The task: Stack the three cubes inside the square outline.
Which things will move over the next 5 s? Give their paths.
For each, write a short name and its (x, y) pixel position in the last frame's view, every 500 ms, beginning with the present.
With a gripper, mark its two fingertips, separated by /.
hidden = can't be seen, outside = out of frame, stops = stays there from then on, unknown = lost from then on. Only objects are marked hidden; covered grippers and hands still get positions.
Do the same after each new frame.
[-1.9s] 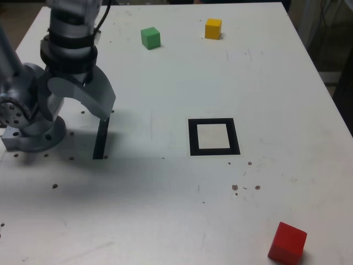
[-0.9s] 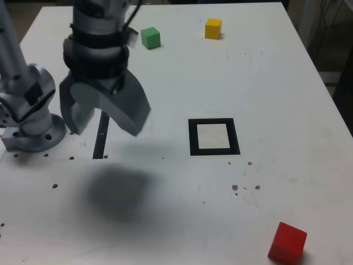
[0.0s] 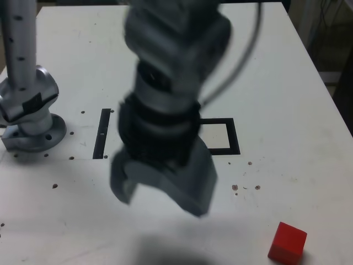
red cube: (287, 243) (287, 243) (287, 243) (287, 243) (287, 243) (288, 244) (289, 244) (285, 244) (275, 224) (241, 138) (197, 102)
gripper: (196, 212)/(133, 185) (282, 260)/(205, 228) outside/(234, 249) outside/(254, 243) outside/(261, 238) outside/(262, 244) (297, 260)/(271, 248) (292, 259)/(273, 249) (280, 244)/(267, 238) (253, 150)/(239, 146) (195, 93)/(183, 91)

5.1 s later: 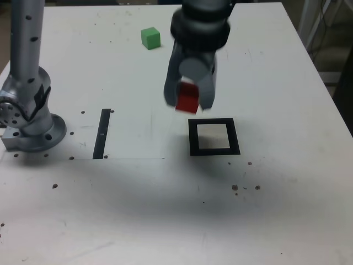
red cube: (188, 98) (202, 114) (207, 126) (216, 129) (212, 129) (212, 133) stops
gripper: (194, 104)/(182, 102) (208, 119)/(196, 119) (213, 132)/(202, 131) (229, 136)/(210, 135) (233, 137)/(205, 134) (244, 135)/(196, 130) (243, 121)/(193, 116) (242, 56)/(195, 51) (241, 16)/(200, 14) (235, 15)/(200, 8) (234, 29)/(201, 21)

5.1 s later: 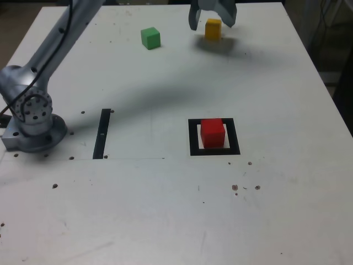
yellow cube: (213, 29) (213, 29) (213, 29) (210, 29) (211, 23) (219, 10) (215, 56) (212, 102) (211, 113) (214, 115) (215, 115)
gripper: (233, 33)/(201, 24) (231, 37)/(204, 30) (224, 33)/(204, 29) (218, 33)/(206, 30) (216, 23)/(210, 22) (227, 7)/(219, 5) (211, 63)/(201, 61) (215, 109)/(204, 109) (214, 118)/(203, 117) (220, 120)/(207, 119) (234, 120)/(205, 120)

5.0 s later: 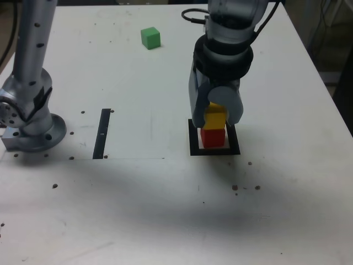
green cube: (151, 38) (151, 38) (151, 38) (151, 38) (151, 38) (151, 38) (151, 38) (150, 39) (150, 39) (162, 38) (175, 37)
gripper: (234, 120)/(205, 120) (251, 119)/(200, 118) (242, 84)/(190, 83) (226, 35)/(180, 34) (178, 19)/(142, 19) (160, 24)/(128, 23) (165, 41)/(137, 39) (155, 42)/(139, 41) (154, 46)/(143, 46) (163, 30)/(152, 30) (184, 35)/(170, 33)

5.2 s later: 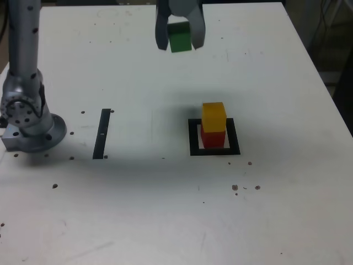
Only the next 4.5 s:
green cube: (180, 37) (192, 59) (204, 81) (212, 96) (212, 100) (214, 101) stops
gripper: (187, 47)/(172, 45) (212, 84)/(195, 82) (217, 98)/(200, 95) (216, 109)/(200, 105) (225, 113)/(200, 108) (236, 116)/(202, 109) (249, 115)/(197, 105) (244, 86)/(186, 80) (150, 81)/(96, 70) (113, 105)/(62, 96)

